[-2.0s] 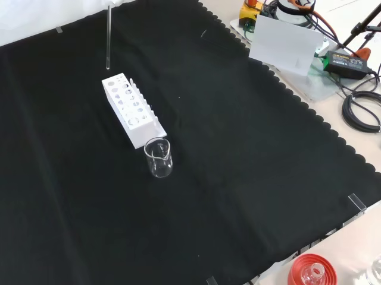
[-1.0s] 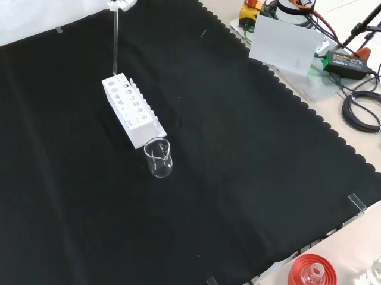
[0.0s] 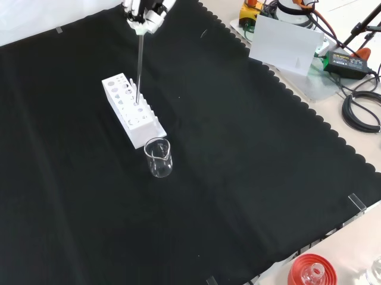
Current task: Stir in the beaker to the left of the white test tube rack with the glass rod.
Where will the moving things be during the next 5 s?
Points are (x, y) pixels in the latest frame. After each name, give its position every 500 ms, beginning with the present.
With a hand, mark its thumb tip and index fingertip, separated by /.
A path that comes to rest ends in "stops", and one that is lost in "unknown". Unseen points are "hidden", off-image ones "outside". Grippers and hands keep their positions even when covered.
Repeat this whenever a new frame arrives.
glass stirring rod: (140, 66) (148, 81) (155, 92) (157, 100) (159, 108) (158, 115) (157, 121) (157, 132) (156, 138) (154, 142) (150, 136)
white five-fingered robot hand: (143, 30)/(138, 26) (152, 45)/(146, 40) (159, 57)/(153, 53) (161, 67)/(156, 62) (162, 77)/(157, 73) (161, 85)/(155, 81) (159, 93)/(153, 89) (158, 106)/(153, 104) (156, 113)/(151, 111) (155, 117)/(149, 115) (148, 110)/(143, 108)

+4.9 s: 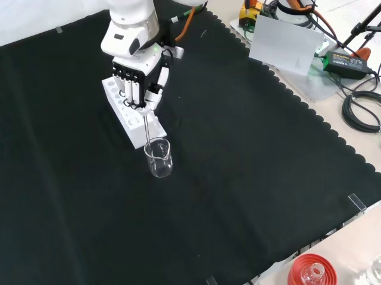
glass stirring rod: (148, 137) (155, 131) (160, 141) (152, 144) (152, 135) (160, 135) (159, 138) (163, 143) (161, 143) (156, 141) (154, 145)
white five-fingered robot hand: (146, 112)/(142, 109) (155, 106)/(150, 103) (161, 116)/(156, 113) (151, 119)/(146, 117) (151, 110)/(146, 108) (160, 111)/(156, 109) (160, 114)/(155, 112) (164, 119)/(159, 118) (161, 119)/(156, 117) (156, 116)/(150, 114) (154, 121)/(148, 119)

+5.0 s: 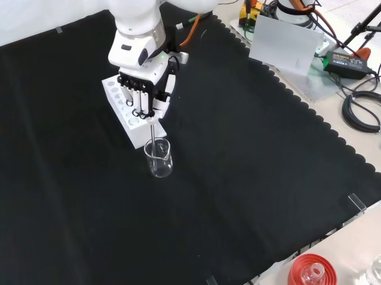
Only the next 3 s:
glass stirring rod: (154, 145) (149, 145) (151, 141) (155, 137) (161, 138) (164, 142) (164, 144)
white five-fingered robot hand: (154, 121)/(148, 119) (146, 121)/(141, 120) (150, 116)/(145, 114) (155, 113)/(150, 111) (161, 114)/(157, 112) (165, 118)/(160, 117) (166, 120)/(161, 119)

